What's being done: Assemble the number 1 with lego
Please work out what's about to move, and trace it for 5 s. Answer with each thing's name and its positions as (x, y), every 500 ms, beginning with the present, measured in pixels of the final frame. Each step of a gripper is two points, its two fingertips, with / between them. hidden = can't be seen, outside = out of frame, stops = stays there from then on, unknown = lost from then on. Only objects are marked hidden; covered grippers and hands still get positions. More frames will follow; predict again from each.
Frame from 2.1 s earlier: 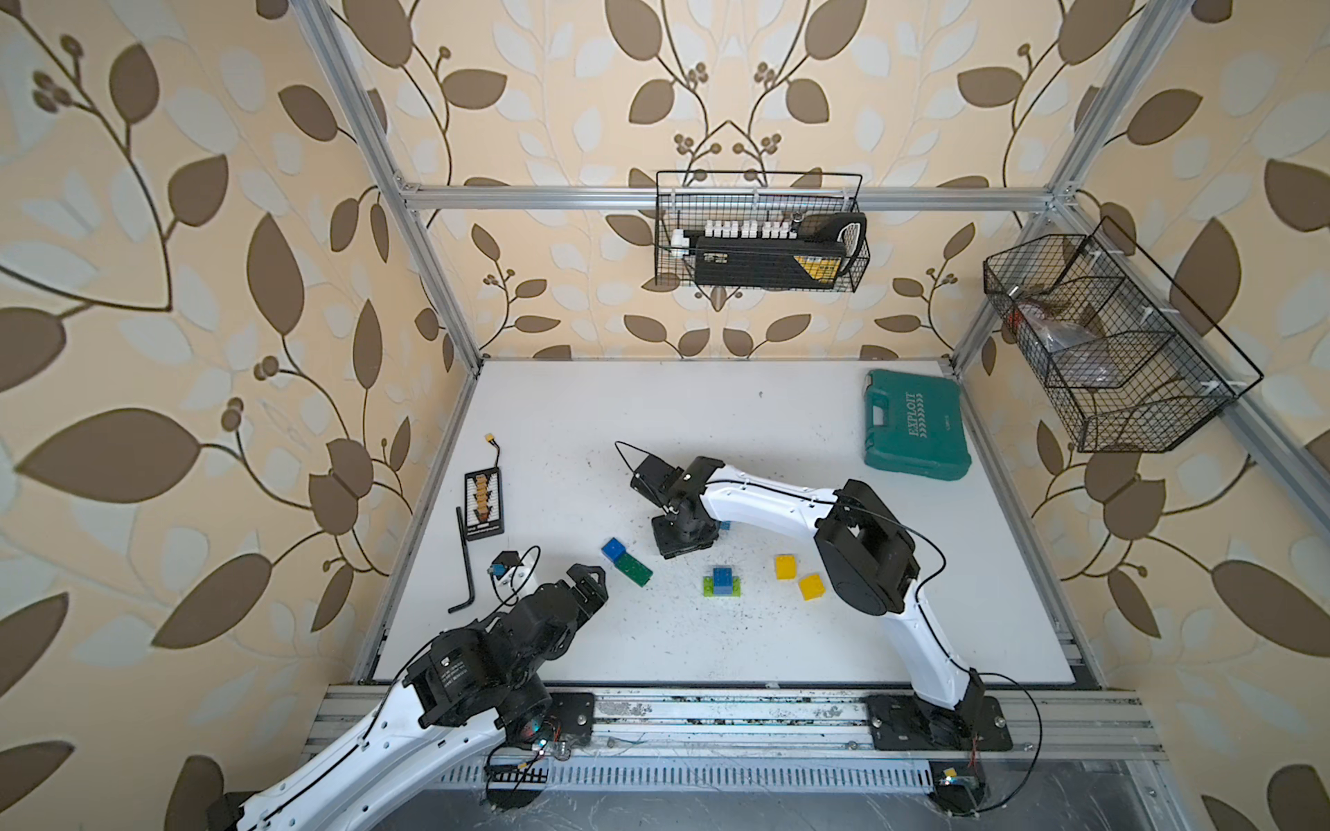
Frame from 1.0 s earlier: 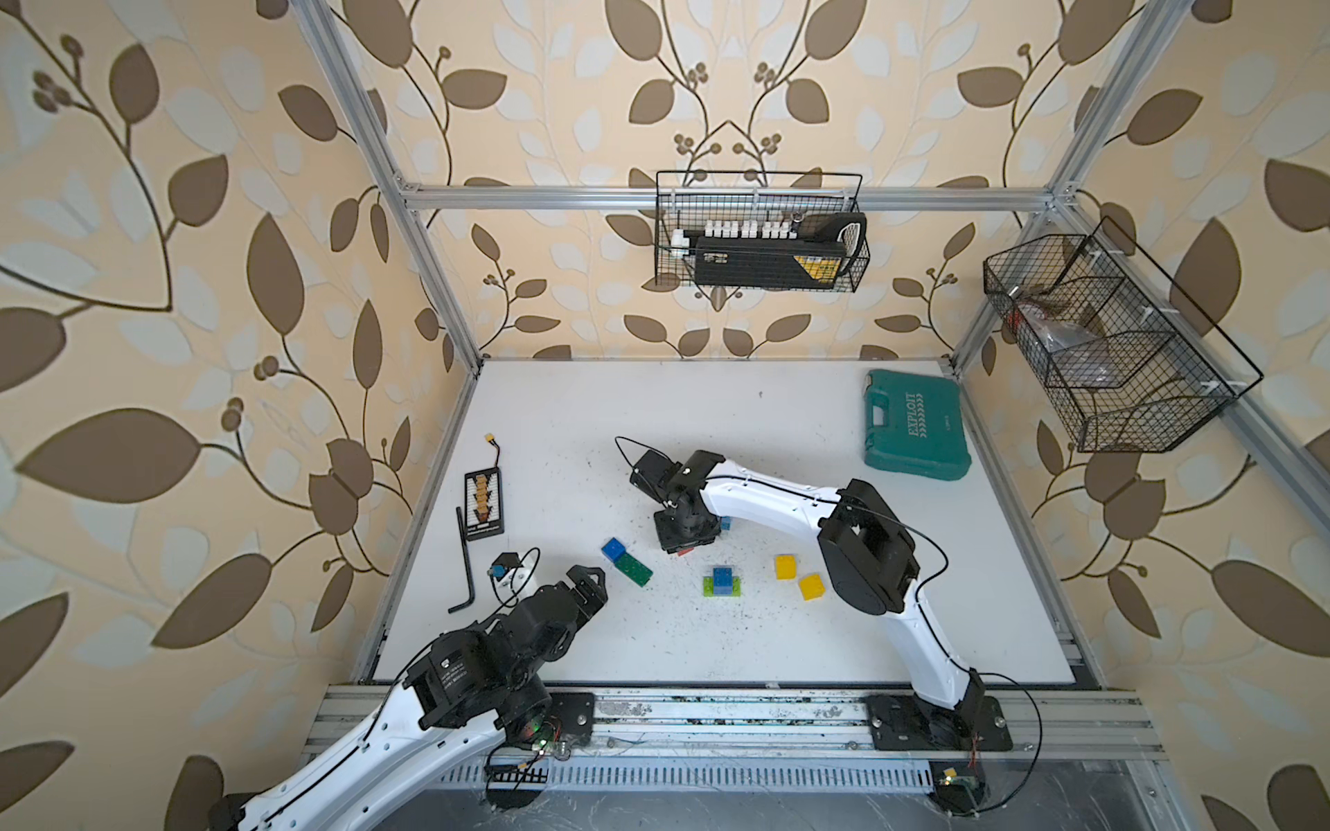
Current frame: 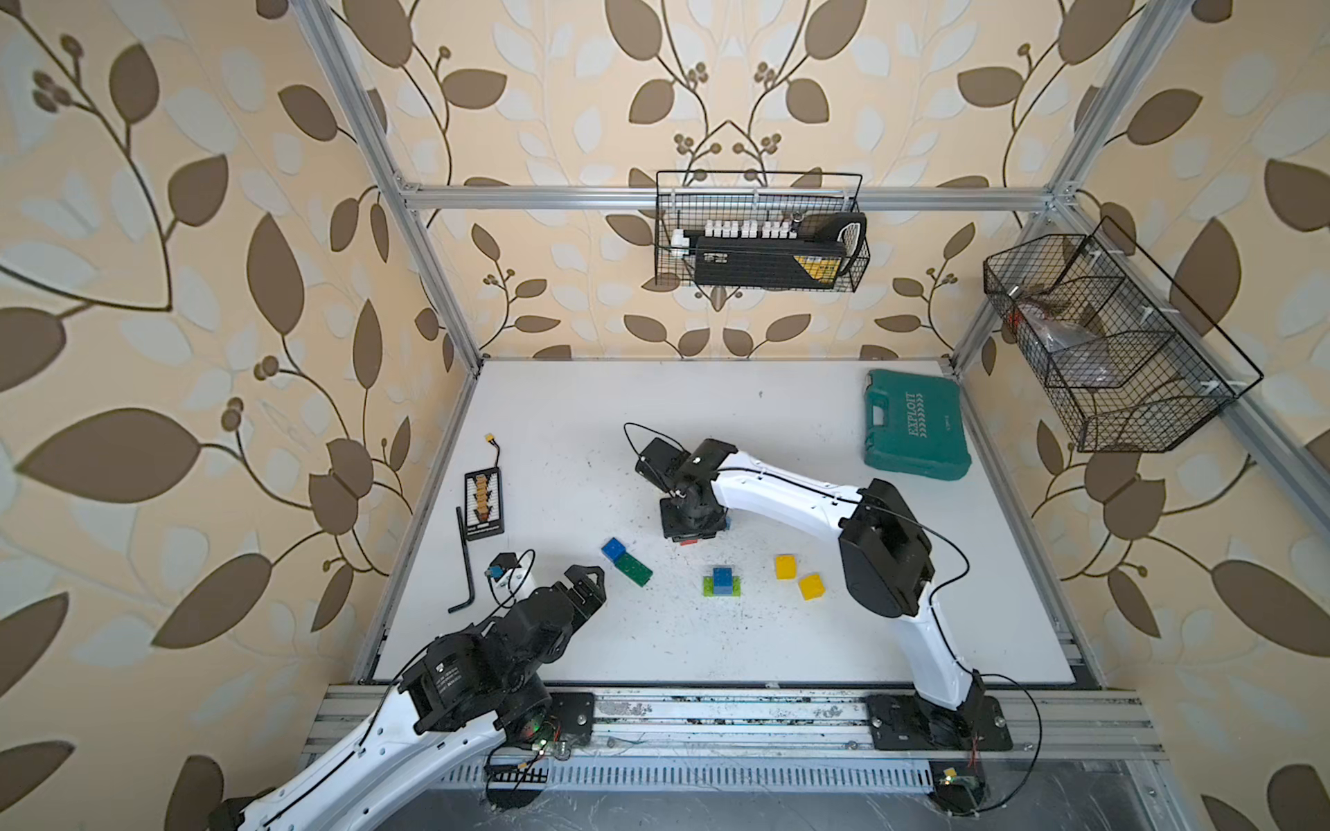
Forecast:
red square brick: (688, 536) (717, 550) (726, 570) (723, 577) (723, 576) (722, 575) stops
robot's left gripper: (562, 608)/(600, 572) (581, 603)/(627, 574) (583, 597)/(625, 569) (583, 599)/(626, 572) (583, 599)/(626, 572) (583, 599)/(625, 572) (583, 599)/(625, 572) (583, 599)/(626, 572) (583, 602)/(628, 574) stops
robot's right gripper: (680, 534)/(695, 532) (719, 536)/(736, 538) (717, 569)/(735, 571) (716, 577)/(732, 578) (715, 574)/(732, 575) (713, 576)/(730, 576) (713, 576)/(729, 576) (713, 573)/(730, 575) (714, 558)/(743, 559) (795, 572)/(825, 571) (800, 582)/(825, 578)

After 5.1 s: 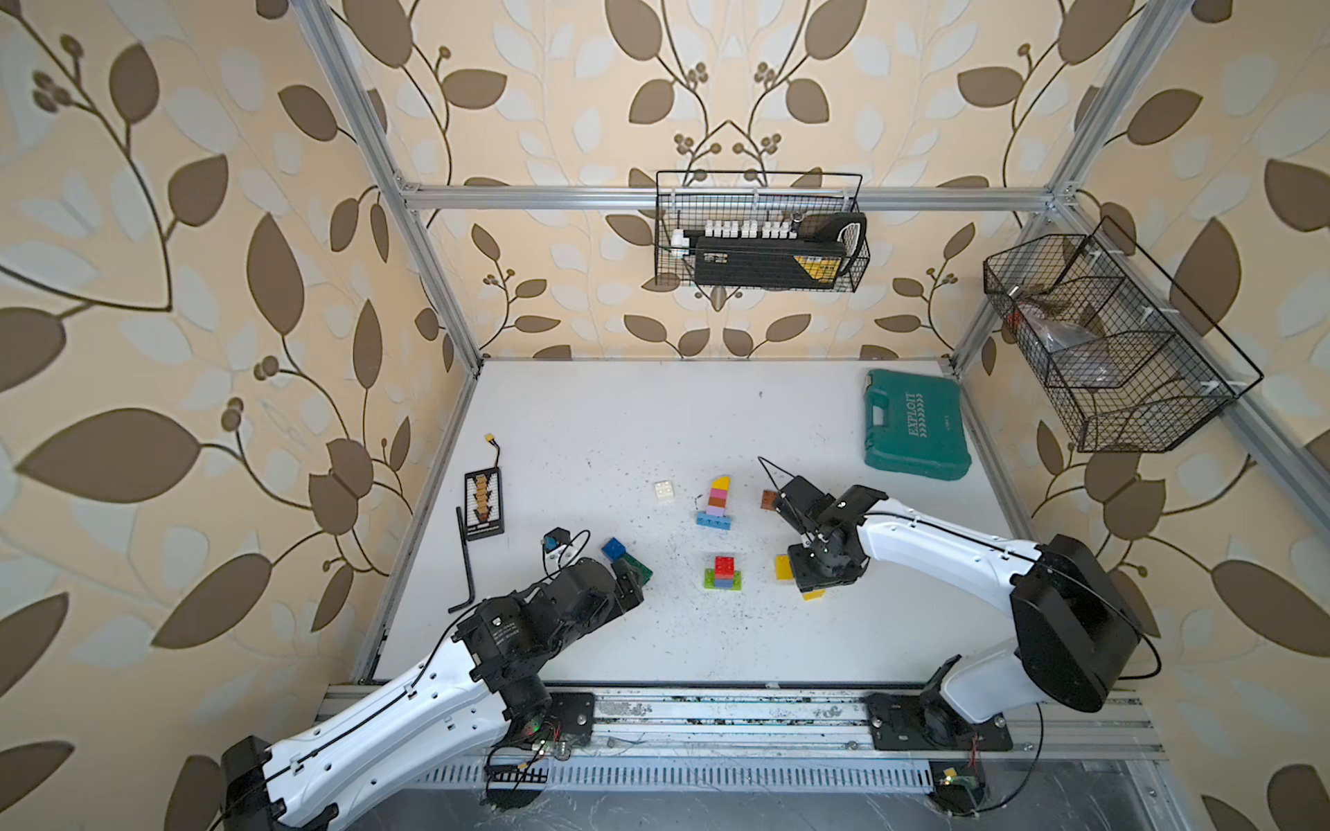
yellow square brick: (812, 586) (812, 586) (812, 586) (817, 586) hidden hidden hidden hidden (725, 559) stops
robot's right gripper: (800, 583)/(826, 578) (797, 586)/(825, 581) (800, 590)/(824, 586) (807, 587)/(825, 587) (743, 567)/(761, 566) (718, 564)/(736, 564) (715, 562)/(732, 564) (717, 561)/(734, 563) (717, 563)/(734, 564) (715, 563)/(734, 564) (714, 544)/(747, 547)

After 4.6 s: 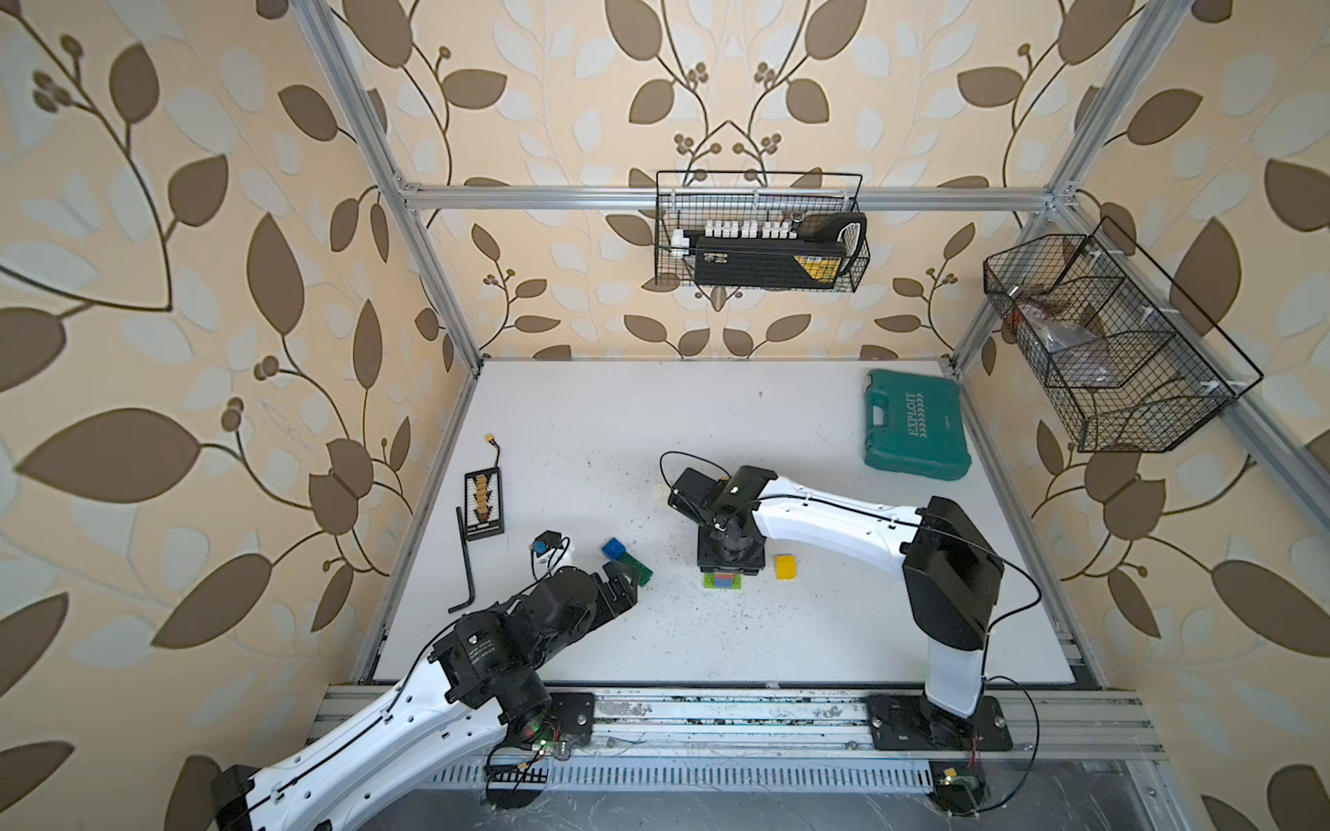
red square brick: (723, 565) (723, 565) (723, 565) hidden hidden hidden (706, 548) (705, 564) (701, 578) (692, 575) hidden
lime brick with blue brick attached: (723, 578) (723, 578) (723, 578) hidden hidden hidden (709, 563) (705, 582) (699, 599) (691, 597) hidden
yellow square brick: (725, 559) (725, 559) (725, 559) hidden hidden hidden hidden hidden (701, 566) (692, 562) hidden
robot's left gripper: (592, 599)/(636, 573) (594, 603)/(641, 578) (655, 592)/(713, 587) (693, 569)/(751, 564) (694, 565)/(741, 561) (709, 567)/(735, 566) (704, 557)/(723, 554) (702, 581)/(721, 582) (684, 578)/(702, 579) (680, 579)/(699, 580) (673, 569)/(705, 569)
robot's right gripper: (711, 566)/(738, 568) (727, 534)/(760, 538) (807, 555)/(859, 574) (792, 567)/(842, 583) (790, 565)/(839, 579) (792, 566)/(840, 580) (794, 571)/(843, 584) (788, 580)/(835, 593) (782, 586)/(828, 599) stops

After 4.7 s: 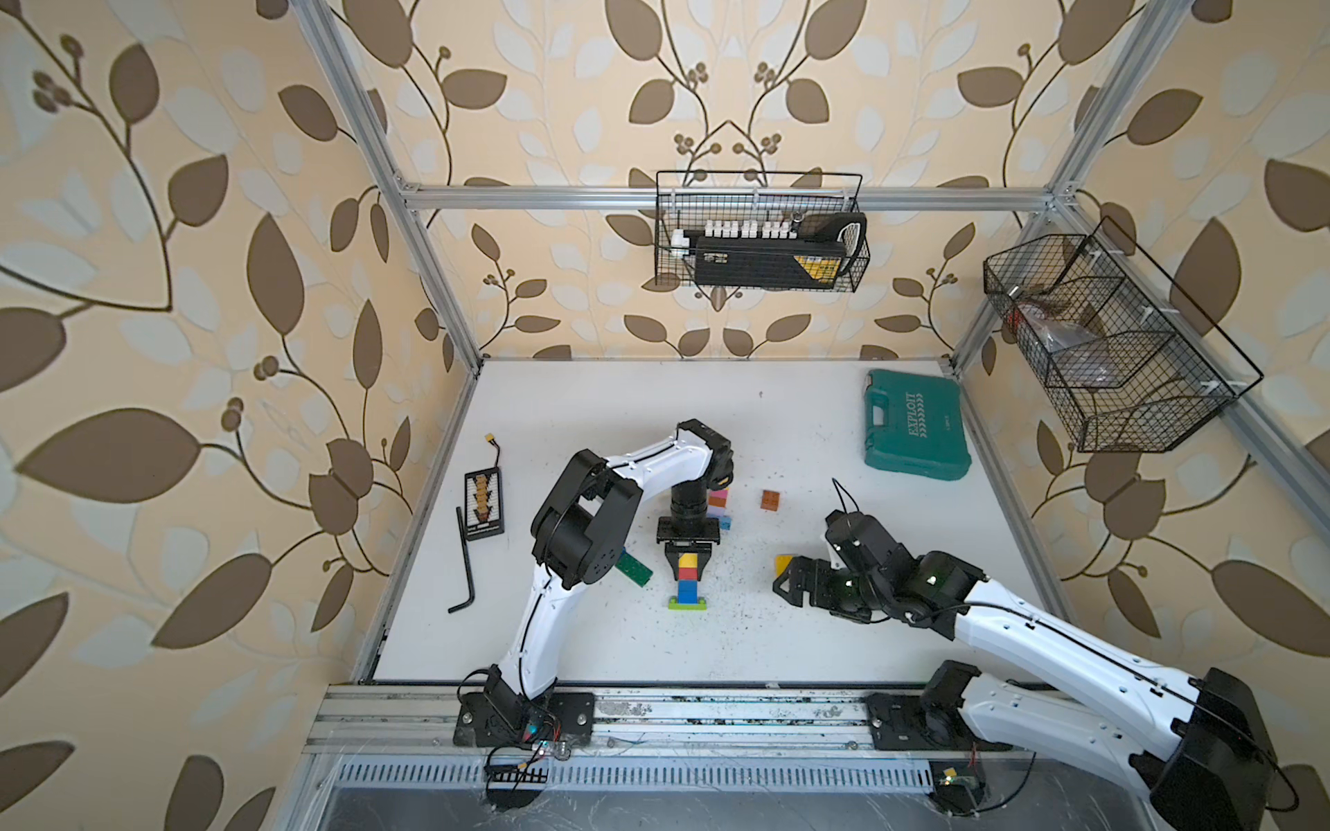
red square brick: (688, 573) hidden hidden hidden hidden hidden hidden hidden (696, 488) stops
lime brick with blue brick attached: (688, 596) hidden hidden hidden (684, 571) (682, 546) (694, 526) (695, 516) stops
yellow square brick: (688, 561) hidden hidden hidden hidden (696, 505) (700, 488) (699, 481) stops
robot's left gripper: (680, 578)/(699, 578) (674, 562)/(709, 562) (692, 608)/(712, 607) (691, 618)/(696, 618) (676, 587)/(680, 586) (675, 564)/(678, 564) (694, 546)/(697, 546) (712, 532)/(716, 530) (661, 551)/(685, 542) (628, 577)/(672, 558) (626, 574)/(670, 555)
robot's right gripper: (775, 588)/(821, 600) (773, 588)/(818, 600) (773, 588)/(816, 601) (776, 590)/(818, 604) (776, 594)/(819, 607) (773, 599)/(817, 611) (769, 595)/(813, 606) (776, 592)/(822, 603) (773, 536)/(822, 553) (723, 481)/(766, 500) (717, 489)/(749, 503)

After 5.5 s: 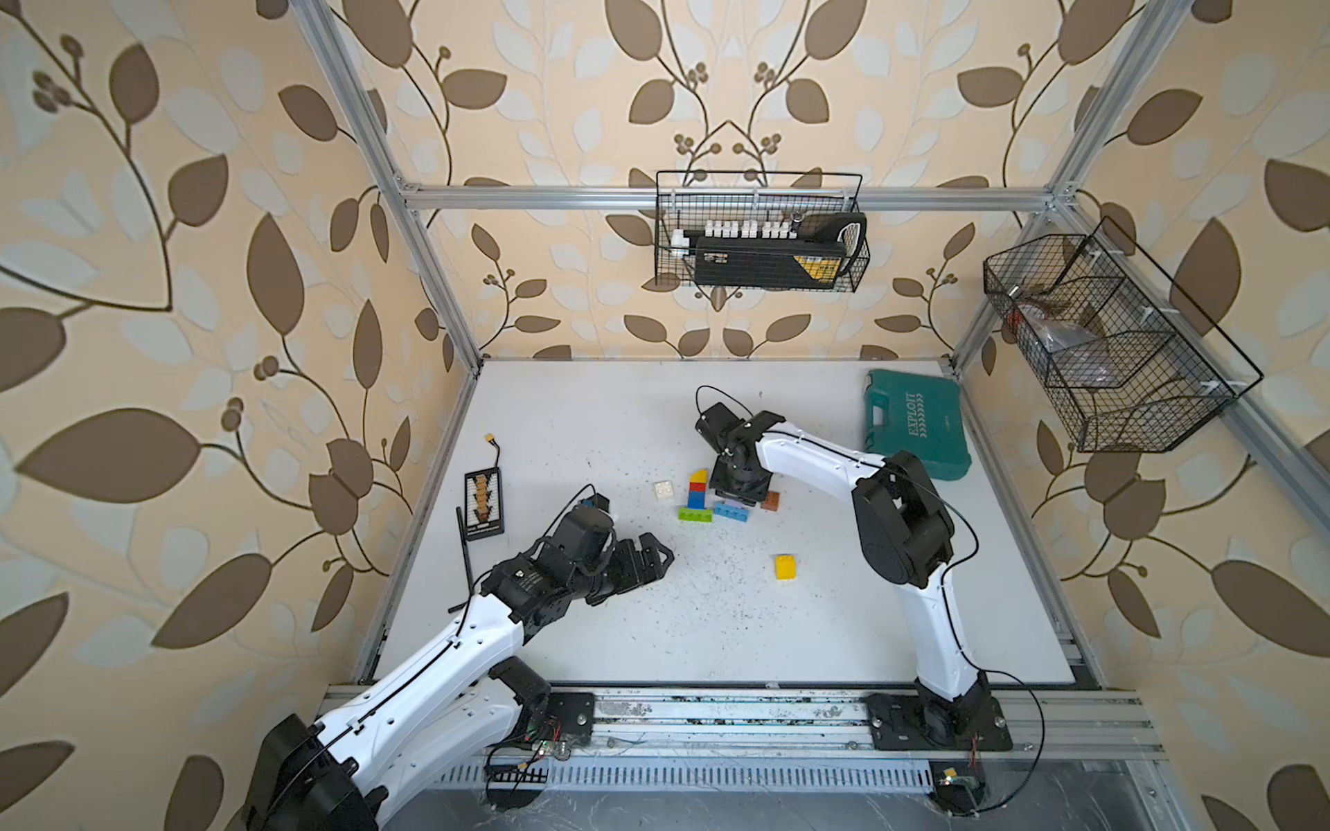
dark green long brick: hidden hidden (634, 569) (634, 569) (634, 569) (674, 579) hidden (698, 567) stops
robot's left gripper: (627, 574)/(671, 555) (623, 578)/(668, 559) (603, 585)/(648, 561) (613, 576)/(654, 544) (626, 584)/(647, 566) (673, 588)/(686, 577) (699, 600)/(727, 562) (715, 580)/(745, 541) (702, 574)/(740, 539) (594, 586)/(645, 550) (559, 604)/(606, 568)
robot's right gripper: (727, 494)/(743, 498) (716, 492)/(749, 498) (754, 486)/(794, 496) (782, 512)/(823, 522) (802, 515)/(842, 524) (819, 530)/(859, 538) (830, 545)/(870, 554) (834, 551)/(875, 560) (830, 552)/(880, 563) (791, 562)/(837, 572) (764, 500)/(805, 516)

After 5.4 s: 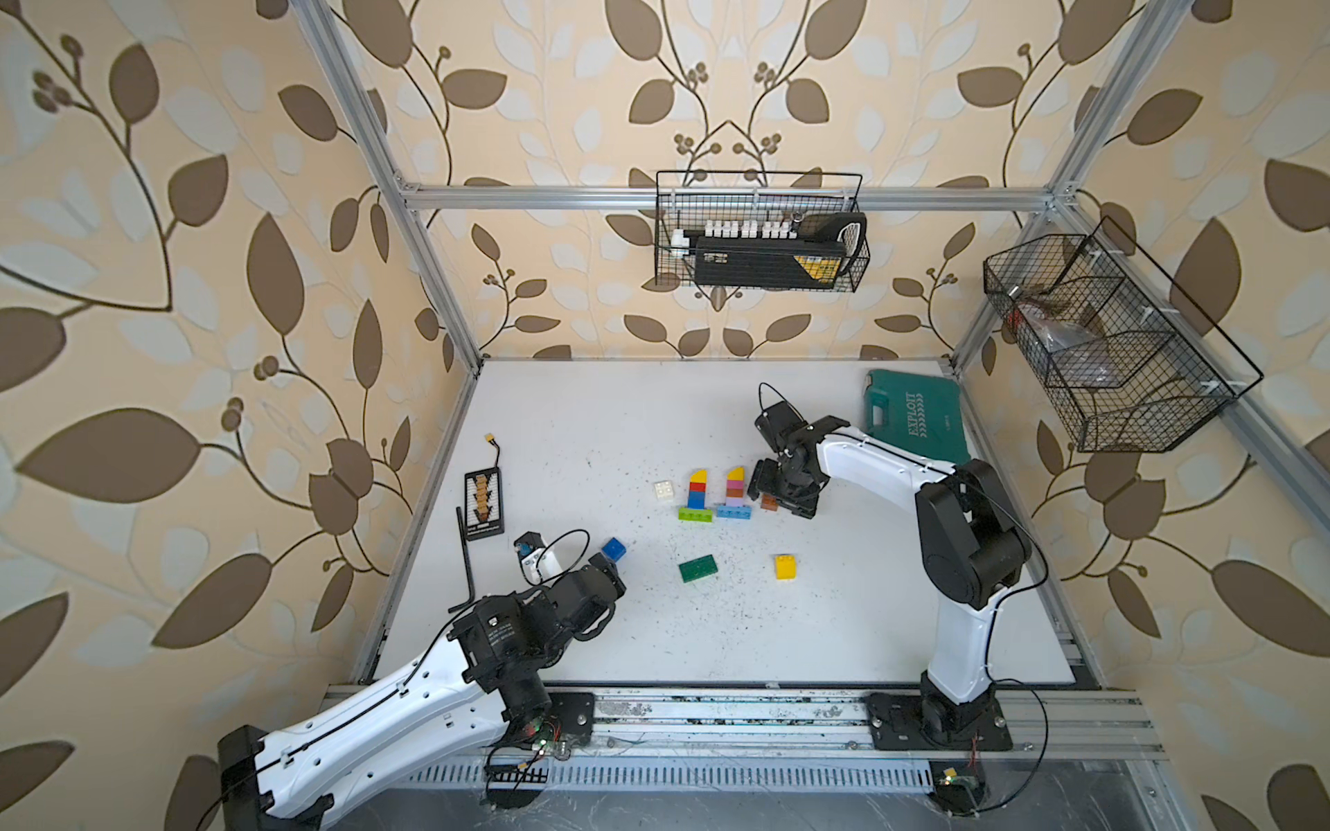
orange-brown square brick: (771, 499) (772, 501) (775, 511) (719, 557) (704, 569) stops
robot's right gripper: (755, 496)/(792, 511) (764, 493)/(782, 500) (768, 504)/(782, 508) (708, 550)/(723, 549) (690, 568)/(705, 565) stops

